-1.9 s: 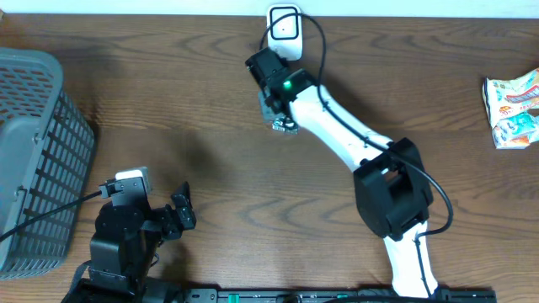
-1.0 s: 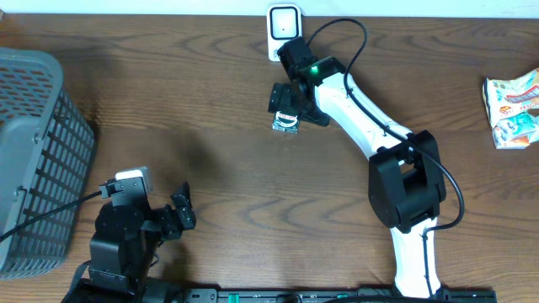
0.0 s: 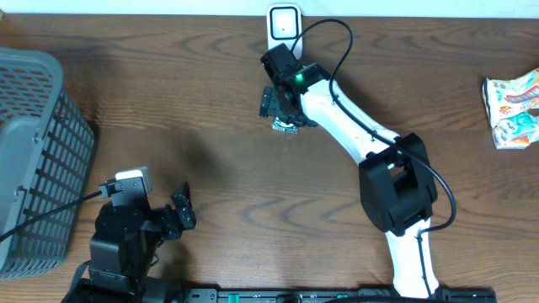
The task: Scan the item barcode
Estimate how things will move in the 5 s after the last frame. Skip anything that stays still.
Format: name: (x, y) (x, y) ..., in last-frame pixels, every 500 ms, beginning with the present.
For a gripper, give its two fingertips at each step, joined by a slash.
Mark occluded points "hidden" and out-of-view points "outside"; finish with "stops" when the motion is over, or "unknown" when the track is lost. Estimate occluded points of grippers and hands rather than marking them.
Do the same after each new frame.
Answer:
small dark green box with white ring logo: (286, 119) (294, 118) (303, 117) (309, 117) stops
robot's right gripper: (270, 109)/(304, 117) (274, 120)/(307, 126) (294, 125)/(323, 128) (293, 114)/(323, 110) (293, 118)/(319, 116) (296, 119)/(321, 119) (294, 121)/(319, 121) (296, 121)/(321, 120) (297, 121)/(320, 121) (297, 122)/(320, 121) (295, 118)/(321, 116)

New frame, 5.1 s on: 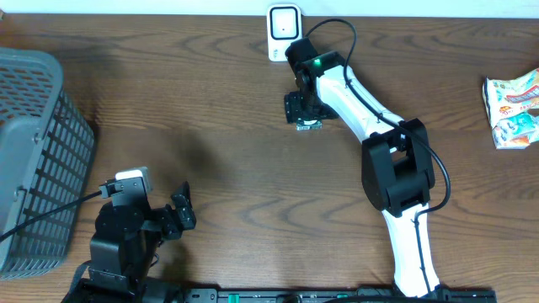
small dark green box with white ring logo: (308, 116) (308, 116) (308, 116) hidden hidden hidden hidden hidden hidden hidden (526, 103)
robot's right gripper: (293, 118)/(323, 116) (296, 119)/(317, 117) (297, 117)/(315, 116) (283, 71)/(301, 70) (269, 20)/(288, 19) outside (279, 2)/(298, 1) (281, 17)/(299, 15) (347, 5)/(370, 5) (463, 51)/(486, 58) (536, 63)/outside

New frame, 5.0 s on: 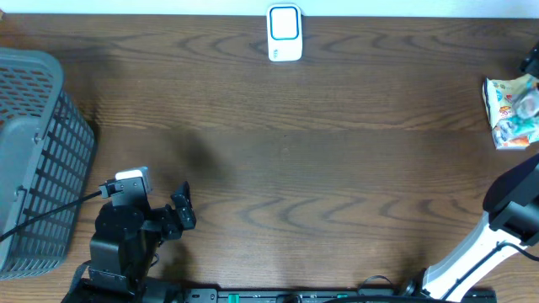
small orange and white pack: (510, 138) (510, 149) hidden (510, 149) hidden hidden hidden (510, 149) stops
robot's right gripper: (536, 63)/outside (499, 72)/(535, 95) (390, 62)/(421, 74) (346, 82)/(383, 86) (377, 107)/(427, 110) (398, 178)/(451, 178) (394, 177)/(441, 193) (394, 176)/(440, 193) (412, 180)/(458, 201) (418, 183)/(460, 204) (394, 182)/(433, 186)

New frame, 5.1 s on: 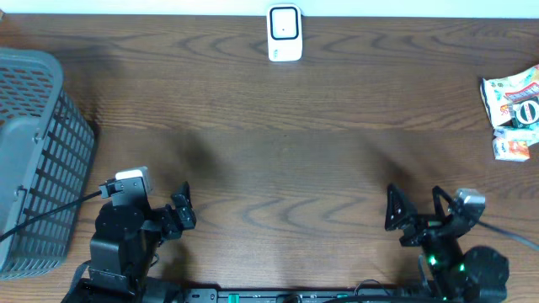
robot's right gripper: (392, 186)/(431, 187) (389, 181)/(429, 177) (380, 172)/(419, 166) (377, 175)/(416, 169) (375, 177)/(418, 168) (380, 175)/(425, 168) (384, 173)/(430, 169) stops

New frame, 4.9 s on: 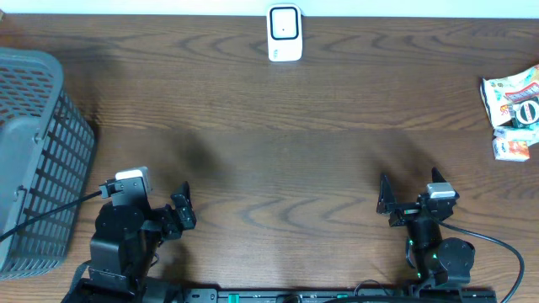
robot's left gripper: (139, 192)/(186, 185) (137, 206)/(184, 200) (132, 199)/(178, 191) (139, 173)/(184, 171) (139, 166)/(184, 167) (142, 166)/(187, 167) (146, 172)/(190, 173) stops

